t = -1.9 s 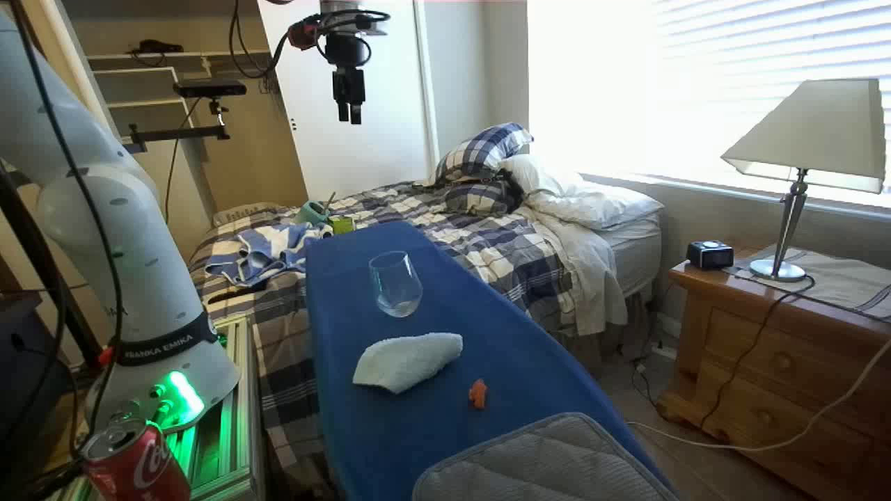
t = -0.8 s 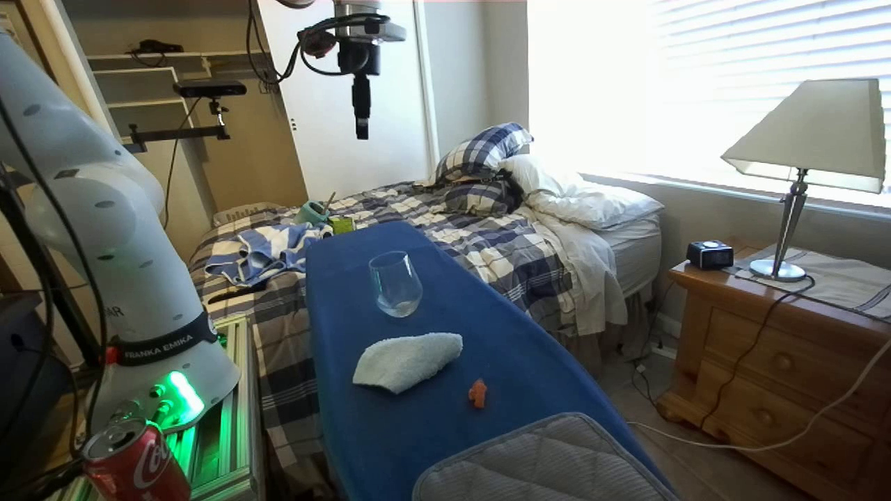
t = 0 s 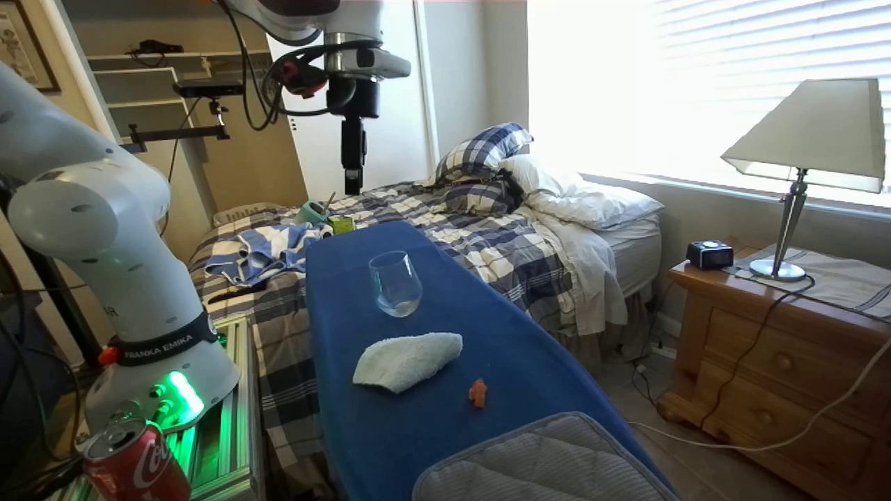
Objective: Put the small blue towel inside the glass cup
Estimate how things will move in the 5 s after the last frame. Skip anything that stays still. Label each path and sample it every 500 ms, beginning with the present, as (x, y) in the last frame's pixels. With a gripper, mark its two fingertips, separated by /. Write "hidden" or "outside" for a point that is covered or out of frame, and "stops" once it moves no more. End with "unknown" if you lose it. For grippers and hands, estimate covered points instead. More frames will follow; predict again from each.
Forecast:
small light blue towel: (406, 360) (406, 360) (406, 360) (406, 360) (406, 360) (406, 360) (407, 356) (414, 340) (417, 297) (408, 243) (397, 216)
gripper: (353, 194)/(357, 188) (350, 203)/(359, 196) (352, 256)/(376, 236) (375, 309)/(397, 281) (384, 341)/(404, 310) (390, 359)/(407, 328) (400, 362)/(408, 346) (410, 341)/(411, 339) (413, 288)/(414, 286) (412, 219)/(412, 218) (387, 197)/(387, 196)

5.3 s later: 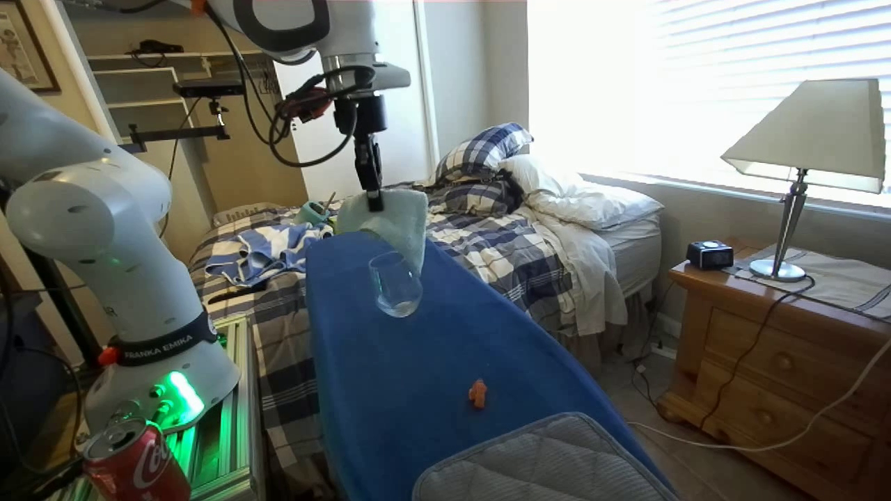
small light blue towel: (388, 225) (386, 246) (394, 263) (398, 270) stops
gripper: (377, 210)/(378, 209) (373, 230)/(373, 229) (385, 248)/(385, 246) (388, 262)/(388, 260) (389, 269)/(389, 267) (391, 264)/(391, 262) (391, 262)/(392, 257) (391, 261)/(393, 246) (394, 248)/(396, 231) (391, 231)/(392, 221) (383, 229)/(383, 228)

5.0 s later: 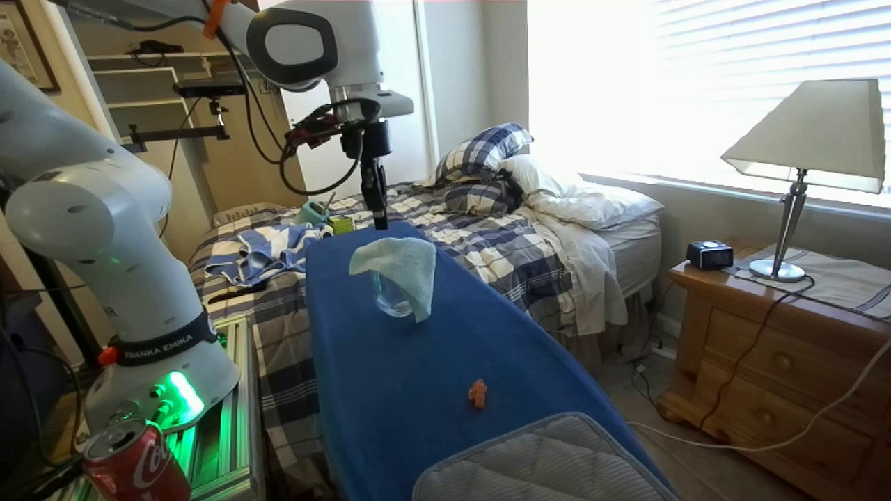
gripper: (383, 229)/(383, 228) (381, 239)/(381, 239) (384, 259)/(384, 259) (387, 279)/(387, 278) (389, 278)/(389, 278) (394, 260)/(394, 260) (398, 243)/(398, 241) (402, 230)/(403, 220) (407, 249)/(418, 228) (419, 277)/(436, 255) (418, 295)/(438, 274)

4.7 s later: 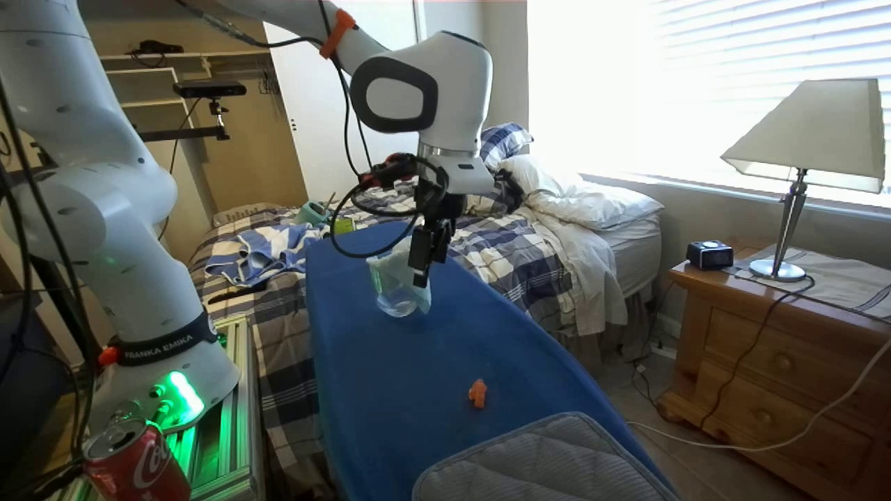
small light blue towel: (402, 274) (402, 274) (401, 273) (405, 268) (401, 255) (394, 251) (388, 254) (386, 260) (389, 270) (392, 276) (401, 272)
gripper: (420, 284)/(438, 263) (419, 298)/(438, 278) (424, 303)/(434, 293) (435, 288)/(436, 288) (438, 256)/(438, 255) (421, 231)/(421, 231) (392, 228)/(392, 228) (375, 241)/(376, 241) (386, 256)/(387, 255) (395, 271)/(396, 270) (395, 261)/(402, 251)

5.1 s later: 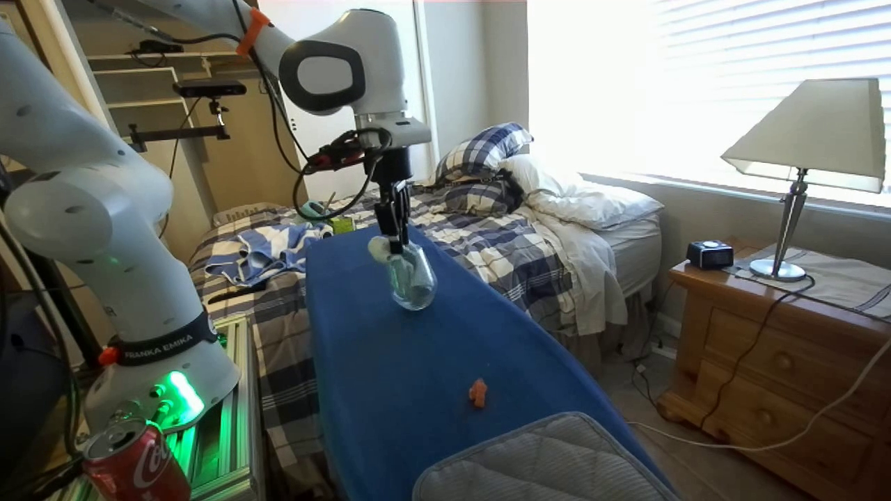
gripper: (397, 253)/(403, 244) (399, 240)/(400, 240) (401, 237)/(402, 235) (397, 230)/(404, 220) (381, 223)/(387, 216) (379, 229)/(380, 229) (390, 248)/(390, 248) (409, 254)/(409, 254) (406, 239)/(406, 239) (376, 229)/(376, 228) (376, 240)/(376, 240)

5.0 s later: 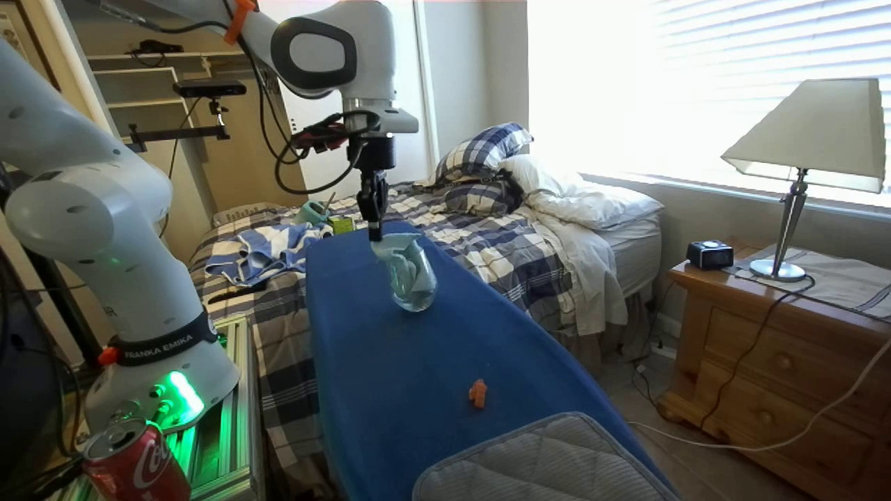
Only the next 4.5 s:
gripper: (376, 240)/(376, 240) (391, 248)/(391, 248) (400, 257)/(400, 257) (401, 269)/(401, 268) (402, 276)/(402, 276) (405, 269)/(405, 268) (408, 250)/(408, 250) (404, 230)/(405, 227) (391, 214)/(396, 205) (377, 203)/(387, 191)

